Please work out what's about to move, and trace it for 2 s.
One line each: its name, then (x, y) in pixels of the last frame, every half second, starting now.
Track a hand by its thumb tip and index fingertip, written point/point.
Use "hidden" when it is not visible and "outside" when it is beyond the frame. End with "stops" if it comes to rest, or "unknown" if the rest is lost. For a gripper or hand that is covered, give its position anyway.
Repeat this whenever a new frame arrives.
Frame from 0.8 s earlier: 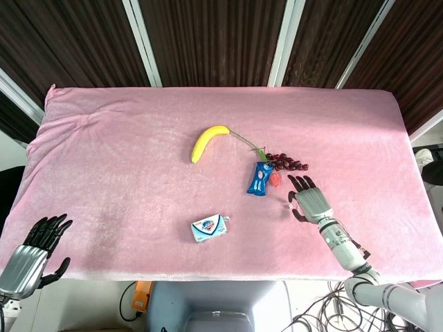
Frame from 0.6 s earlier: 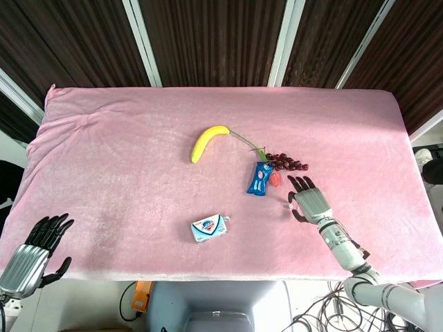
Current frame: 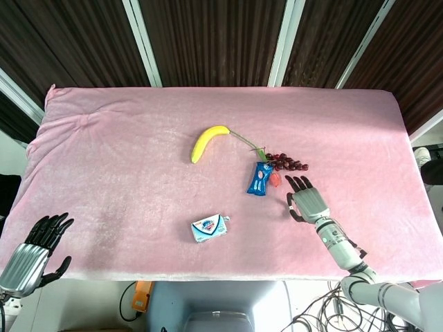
small white die: (291, 207) (277, 200) (262, 201) (228, 247) (222, 253)
right robot hand: (291, 210)/(289, 204) (278, 204)/(276, 197) (266, 202)/(260, 174) (294, 208)/(291, 163) (343, 238)/(346, 192)

